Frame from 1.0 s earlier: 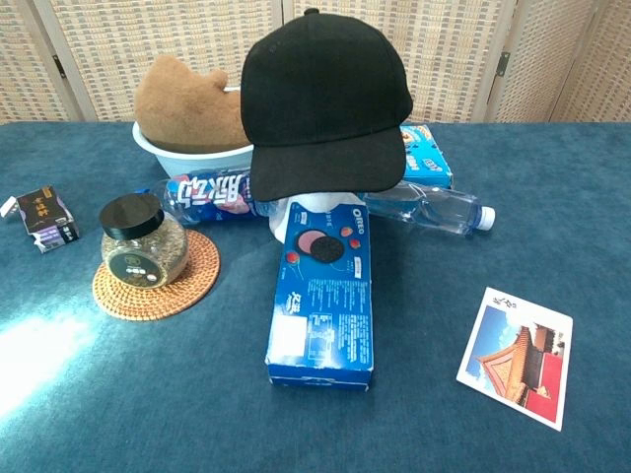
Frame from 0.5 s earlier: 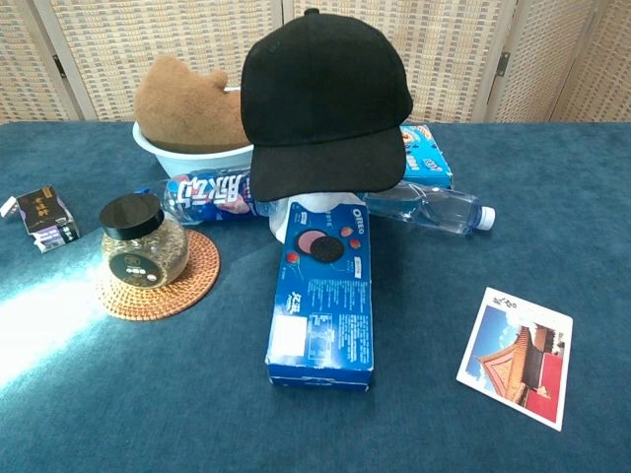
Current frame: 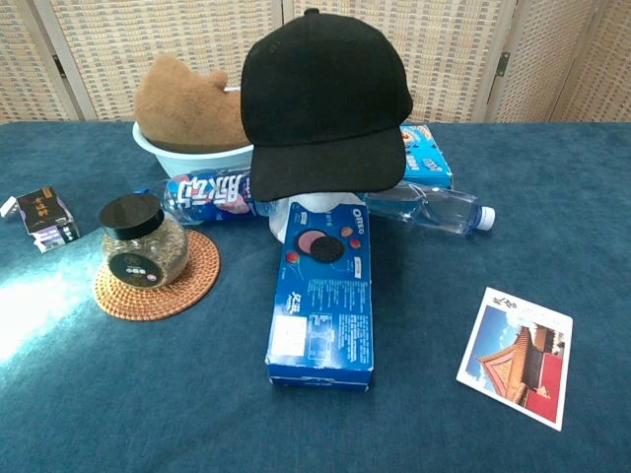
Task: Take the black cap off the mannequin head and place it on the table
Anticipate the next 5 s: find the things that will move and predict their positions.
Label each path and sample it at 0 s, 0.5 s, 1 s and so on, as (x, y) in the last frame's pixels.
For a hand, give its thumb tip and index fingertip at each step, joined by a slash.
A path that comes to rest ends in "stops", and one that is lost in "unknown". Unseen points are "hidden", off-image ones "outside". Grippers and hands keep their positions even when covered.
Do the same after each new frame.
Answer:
black baseball cap: (325, 106) (325, 106) (325, 106) (325, 106) (327, 105) (330, 100) (329, 93) (324, 83) (325, 66) (326, 46) (312, 15)
five-fingered robot hand: outside (83, 207)/(137, 124) (183, 215)/(229, 151) (245, 211)/(287, 153) (283, 205)/(317, 152) (298, 194)/(324, 149) (299, 176)/(318, 136) (278, 137)/(291, 113) (275, 98)/(279, 84) (284, 33)/(275, 17) outside

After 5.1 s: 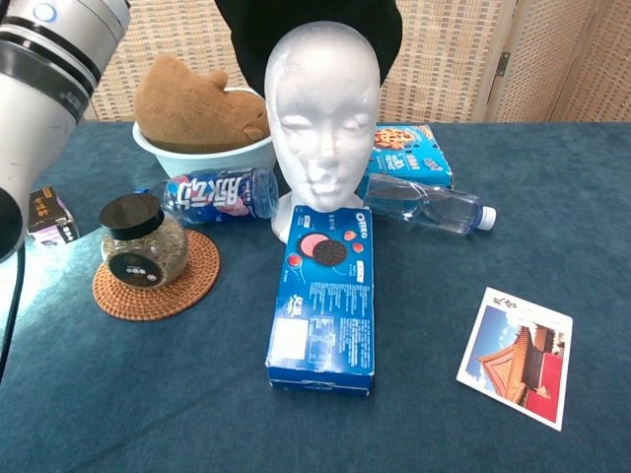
black baseball cap: (309, 8) (237, 0) (102, 0) (61, 61) (37, 116) (41, 141) (39, 164) (40, 188) (39, 206) (35, 219) (34, 230)

